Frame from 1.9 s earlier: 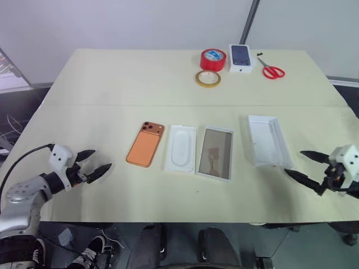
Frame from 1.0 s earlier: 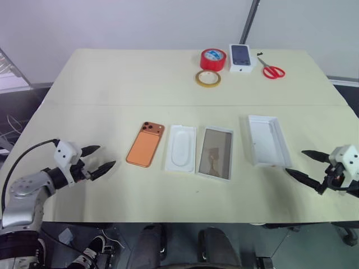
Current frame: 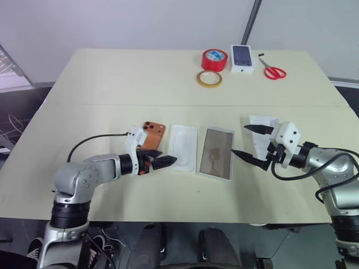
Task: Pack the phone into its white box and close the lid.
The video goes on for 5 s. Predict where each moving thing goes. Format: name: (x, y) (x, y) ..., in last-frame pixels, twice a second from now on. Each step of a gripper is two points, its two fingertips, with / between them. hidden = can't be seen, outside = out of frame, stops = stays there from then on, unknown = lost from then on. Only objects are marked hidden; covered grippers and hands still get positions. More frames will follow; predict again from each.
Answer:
white moulded insert tray: (182, 148) (183, 146) (183, 144) (181, 135) (186, 128) (196, 131) (202, 142) (206, 150) stops
white box base with brown interior: (216, 153) (218, 153) (220, 153) (216, 153) (210, 152) (207, 152) (207, 152) (207, 152) (206, 152) stops
left gripper: (163, 152)/(177, 159) (169, 159)/(177, 161) (174, 165)/(177, 164) (175, 158)/(177, 156) (180, 152)/(181, 151) (188, 154)/(189, 154) (194, 162)/(196, 161) (193, 153)/(195, 152) (163, 134)/(169, 136) (139, 139)/(142, 138) (139, 144)/(143, 141)
right gripper: (243, 127)/(231, 150) (241, 130)/(229, 154) (238, 133)/(228, 158) (222, 157)/(217, 175) (207, 170)/(204, 176) (214, 171)/(213, 183) (234, 160)/(231, 173) (224, 138)/(222, 142) (206, 148)/(206, 149) (178, 137)/(177, 138) (161, 139)/(161, 140)

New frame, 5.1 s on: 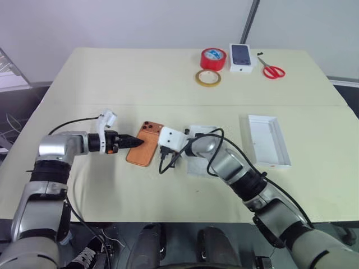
orange phone: (145, 143) (147, 143) (149, 142) (148, 142) (146, 142) (156, 143) (160, 141) (163, 143) (164, 144) (176, 134) (181, 143)
white moulded insert tray: (204, 151) (204, 151) (204, 151) (204, 151) (203, 151) (203, 151) (203, 151) (203, 151) (204, 151) (189, 153) (191, 153)
white box base with brown interior: (204, 152) (204, 152) (204, 152) (204, 152) (203, 152) (203, 152) (203, 152) (203, 152) (204, 152) (189, 154) (191, 154)
left gripper: (140, 145)/(144, 141) (145, 144)/(149, 141) (149, 143)/(154, 140) (148, 144)/(152, 141) (148, 145)/(151, 142) (158, 147)/(160, 145) (162, 145)/(164, 142) (165, 147)/(168, 145) (166, 149)/(169, 146) (178, 139)/(181, 136) (182, 148)/(185, 145)
right gripper: (159, 140)/(158, 142) (159, 140)/(159, 141) (161, 139)/(160, 141) (161, 135)/(159, 142) (161, 130)/(158, 143) (191, 154)/(190, 179) (203, 161)/(201, 179) (203, 166)/(201, 179) (201, 175)/(200, 178) (185, 176)/(184, 179) (214, 160)/(211, 180)

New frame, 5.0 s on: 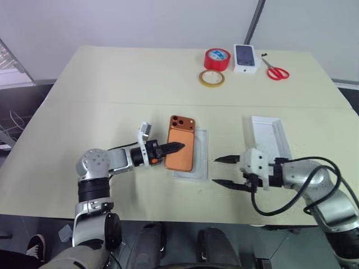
orange phone: (181, 143) (192, 150) (194, 153) (194, 154) (194, 154) (194, 154) (193, 154) (194, 154) (199, 160) (202, 162) (203, 161)
white moulded insert tray: (191, 153) (191, 153) (190, 152) (189, 152) (189, 152) (189, 152) (189, 152) (189, 153) (197, 158) (200, 160) (201, 160)
white box base with brown interior: (191, 154) (191, 154) (191, 154) (191, 154) (191, 154) (191, 154) (190, 154) (191, 155) (197, 160) (200, 162) (201, 162)
left gripper: (182, 148)/(185, 145) (191, 150)/(195, 148) (188, 145)/(192, 143) (181, 143)/(184, 140) (174, 144)/(177, 142) (174, 146)/(177, 144) (178, 150)/(180, 149) (176, 151)/(178, 150) (184, 156)/(186, 155) (189, 158)/(191, 157) (196, 159)/(199, 157)
right gripper: (214, 160)/(211, 180) (219, 151)/(214, 168) (216, 150)/(212, 168) (214, 148)/(209, 166) (204, 145)/(201, 158) (189, 144)/(189, 146) (185, 145)/(185, 146) (186, 144)/(186, 146) (187, 144)/(186, 146) (187, 144)/(187, 146) (182, 146)/(182, 148)

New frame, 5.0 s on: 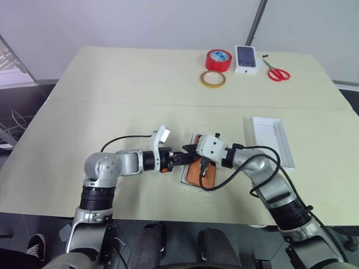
orange phone: (203, 161) (200, 163) (200, 163) (199, 163) (200, 162) (201, 161) (201, 161) (205, 161) (234, 157) stops
white moulded insert tray: (201, 160) (200, 162) (200, 162) (199, 162) (200, 162) (200, 161) (200, 161) (205, 161) (234, 157) stops
white box base with brown interior: (201, 162) (200, 163) (200, 163) (199, 163) (200, 163) (200, 163) (200, 163) (205, 163) (235, 159) stops
white box lid with orange phone picture: (272, 142) (272, 142) (272, 142) (272, 142) (272, 142) (272, 142) (272, 142) (275, 144) (280, 146) stops
left gripper: (196, 159)/(199, 157) (183, 161)/(186, 161) (174, 148)/(177, 148) (166, 147)/(177, 153) (168, 146)/(180, 154) (170, 147)/(179, 154) (170, 150)/(172, 152) (188, 157)/(189, 159) (217, 155)/(218, 156) (210, 153)/(212, 155) (200, 149)/(204, 154)
right gripper: (182, 146)/(182, 148) (185, 151)/(185, 153) (193, 144)/(192, 146) (202, 154)/(201, 155) (219, 158)/(218, 159) (208, 160)/(207, 161) (225, 151)/(224, 153) (222, 159)/(222, 161) (249, 154)/(249, 156) (255, 152)/(251, 161) (260, 149)/(252, 167)

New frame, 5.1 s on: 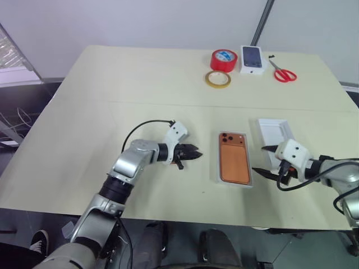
orange phone: (234, 158) (232, 157) (231, 156) (231, 156) (231, 156) (230, 156) (228, 155) (227, 155) (227, 155) (228, 155) (231, 155)
white moulded insert tray: (234, 158) (232, 157) (231, 156) (231, 156) (231, 156) (230, 156) (228, 155) (227, 155) (227, 155) (228, 155) (231, 155)
white box base with brown interior: (234, 159) (232, 158) (232, 157) (232, 157) (232, 157) (230, 156) (229, 156) (228, 155) (228, 155) (228, 155) (231, 156)
white box lid with orange phone picture: (279, 145) (277, 144) (277, 142) (276, 142) (275, 141) (260, 128) (246, 115) (227, 109) (199, 128) (199, 144) (213, 147)
left gripper: (199, 149)/(203, 154) (183, 130)/(191, 149) (178, 133)/(183, 156) (178, 136)/(185, 159) (179, 136)/(186, 160) (179, 135)/(186, 158) (178, 133)/(186, 157) (178, 133)/(186, 152) (182, 139)/(183, 141) (190, 148)/(191, 150) (207, 148)/(208, 150)
right gripper: (261, 148)/(252, 168) (268, 137)/(256, 153) (247, 157)/(245, 159) (249, 153)/(247, 154) (253, 151)/(251, 152) (243, 140)/(241, 141) (233, 128)/(232, 130) (220, 124)/(219, 125) (199, 147)/(198, 145) (198, 158)/(196, 156) (216, 150)/(214, 149)

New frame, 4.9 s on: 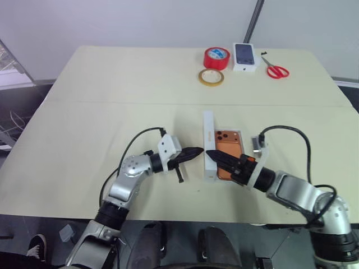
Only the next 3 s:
white box lid with orange phone picture: (211, 146) (222, 152) (224, 154) (229, 154) (234, 155) (236, 155) (237, 156)
left gripper: (203, 149)/(204, 150) (223, 147)/(224, 148) (207, 141)/(209, 142) (208, 146)/(209, 148) (213, 149)/(215, 151) (218, 137)/(219, 138) (220, 124)/(221, 126)
right gripper: (208, 154)/(206, 151) (252, 134)/(245, 137) (256, 135)/(254, 137) (250, 139)/(249, 141) (249, 142)/(248, 144) (249, 143)/(249, 144) (249, 136)/(248, 138)

